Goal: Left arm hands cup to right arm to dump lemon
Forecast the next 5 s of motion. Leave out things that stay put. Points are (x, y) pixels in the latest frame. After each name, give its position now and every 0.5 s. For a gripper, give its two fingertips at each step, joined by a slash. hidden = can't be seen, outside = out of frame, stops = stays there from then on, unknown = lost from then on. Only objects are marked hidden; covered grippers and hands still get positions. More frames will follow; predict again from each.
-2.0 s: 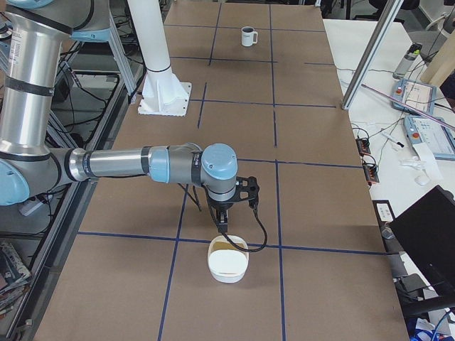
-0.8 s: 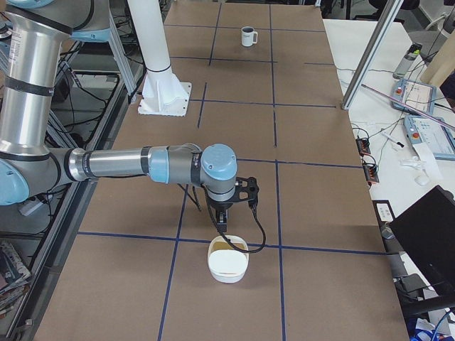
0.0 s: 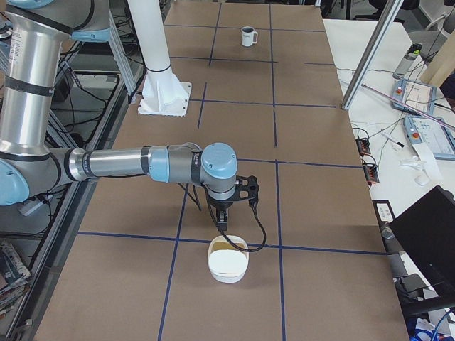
white mug: (249, 36) (249, 36) (249, 36) (249, 36) (249, 38) (250, 40) (257, 45) (264, 51) (261, 58) (253, 66) (246, 74)
robot's left gripper: outside outside/(243, 5) (248, 14)/(247, 19) (248, 24)/(246, 30) (248, 29)/(246, 35) (249, 35)/(249, 36) (263, 38)/(263, 39) (266, 46)/(266, 46) (259, 57)/(259, 57) (250, 65)/(250, 66) (244, 68)/(244, 68)
robot's right gripper: (223, 200)/(223, 225) (226, 194)/(229, 219) (235, 182)/(236, 205) (242, 166)/(243, 187) (247, 154)/(248, 174) (251, 137)/(252, 155) (250, 105)/(252, 121) (239, 82)/(243, 96) (235, 74)/(241, 84) stops

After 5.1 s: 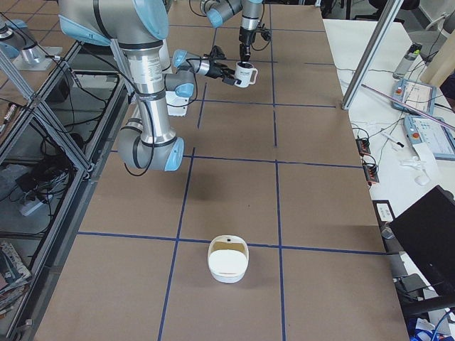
white mug: (245, 75) (244, 75) (243, 75) (242, 75) (241, 76) (240, 76) (240, 84) (240, 92) (241, 100) (243, 127) (246, 158)
yellow-green lemon: hidden hidden hidden hidden hidden hidden hidden hidden (240, 100) (242, 126) (243, 157)
robot's left gripper: (244, 68)/(244, 69) (243, 68)/(243, 69) (241, 69)/(242, 69) (240, 69)/(240, 69) (238, 69)/(238, 70) (237, 69)/(238, 70) (237, 60)/(239, 64) (239, 52)/(243, 57) stops
robot's right gripper: (236, 74)/(241, 83) (236, 74)/(241, 83) (236, 75)/(242, 83) (237, 76)/(242, 83) (238, 76)/(243, 83) (239, 77)/(243, 83) (237, 77)/(242, 84) (238, 85)/(242, 95) (241, 107)/(244, 120) (244, 126)/(248, 142) (247, 153)/(250, 171)

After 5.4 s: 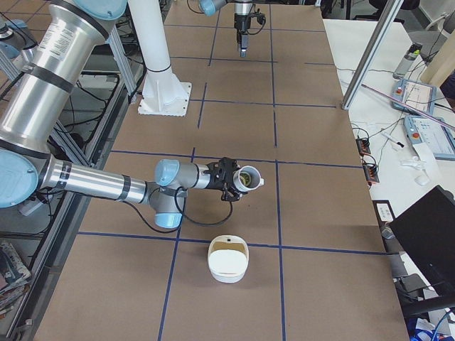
white mug: (247, 180) (242, 203) (238, 212) (234, 218) (232, 222) (238, 220) (258, 207) (276, 191) (286, 166) (291, 140) (281, 116)
yellow-green lemon: (245, 179) (240, 201) hidden hidden hidden hidden hidden hidden hidden hidden hidden
robot's left gripper: (241, 53)/(244, 58) (241, 53)/(244, 58) (241, 52)/(244, 57) (240, 51)/(243, 55) (240, 49)/(243, 53) (240, 49)/(243, 53) (240, 48)/(243, 53) (240, 48)/(243, 53) (243, 47)/(246, 51) (246, 46)/(249, 50) (253, 50)/(257, 54)
robot's right gripper: (245, 175)/(246, 196) (244, 193)/(239, 214) (245, 202)/(235, 217) (243, 215)/(233, 218) (245, 220)/(234, 212) (247, 218)/(236, 206) (271, 203)/(258, 194) (295, 187)/(281, 179) (303, 158)/(289, 159) (300, 130)/(288, 143) (287, 108)/(285, 126)

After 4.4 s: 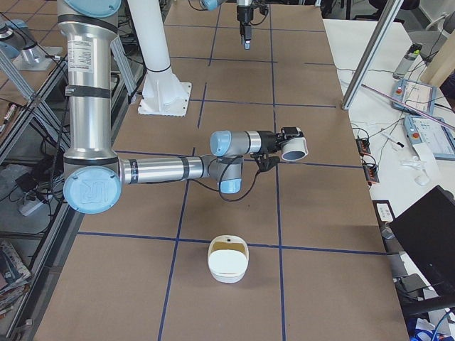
white mug: (294, 147) (284, 122) (273, 97) (266, 87) (260, 82) (254, 76) (253, 74) (254, 73) (255, 72) (254, 71) (253, 69)
robot's left gripper: (245, 46)/(249, 50) (251, 49)/(254, 53) (257, 52)/(262, 56) (259, 58)/(264, 64) (256, 60)/(261, 66) (255, 61)/(259, 66) (251, 62)/(255, 66) (249, 63)/(252, 67) (249, 64)/(250, 65) (248, 63)/(249, 64) (249, 60)/(249, 61)
robot's right gripper: (303, 136)/(290, 146) (291, 113)/(286, 132) (274, 94)/(277, 110) (256, 80)/(260, 89) (252, 78)/(256, 84) (252, 76)/(256, 82) (254, 74)/(258, 80) (256, 73)/(260, 79) (255, 74)/(259, 80) (253, 73)/(257, 79) (249, 74)/(254, 81)

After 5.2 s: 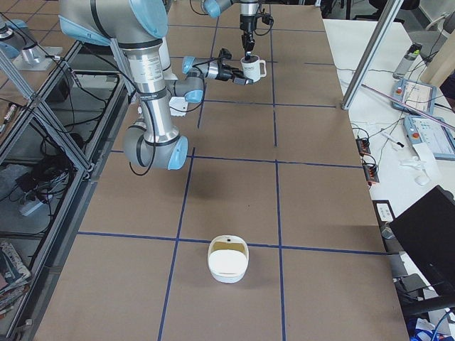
white mug: (252, 68) (252, 57) (251, 46) (250, 37) (250, 30) (253, 34) (255, 38) stops
robot's left gripper: (251, 58)/(251, 58) (257, 48)/(257, 48) (249, 39)/(249, 40) (251, 28)/(251, 28) (248, 23)/(248, 24) (249, 28)/(249, 28) (252, 32)/(252, 33) (249, 27)/(251, 31) (251, 10)/(252, 14) outside/(248, 4) outside
robot's right gripper: (246, 78)/(251, 85) (242, 80)/(247, 88) (251, 85)/(257, 94) (265, 95)/(274, 105) (281, 109)/(291, 123) (282, 121)/(292, 138) (280, 125)/(290, 142) (280, 128)/(289, 146) (273, 151)/(280, 171) (262, 173)/(267, 196) (232, 194)/(229, 219)

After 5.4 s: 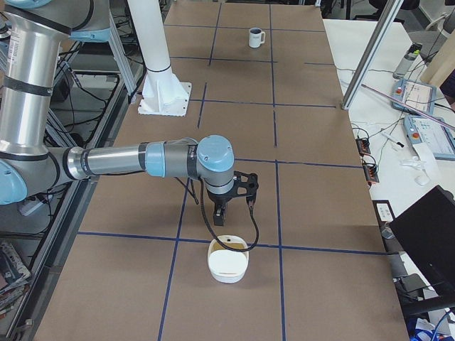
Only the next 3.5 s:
robot's right gripper: (225, 196)/(222, 221) (223, 195)/(219, 220) (222, 197)/(218, 222) (221, 199)/(218, 224) (220, 202)/(216, 226) (218, 206)/(214, 231) (218, 203)/(215, 227) (217, 202)/(215, 225)

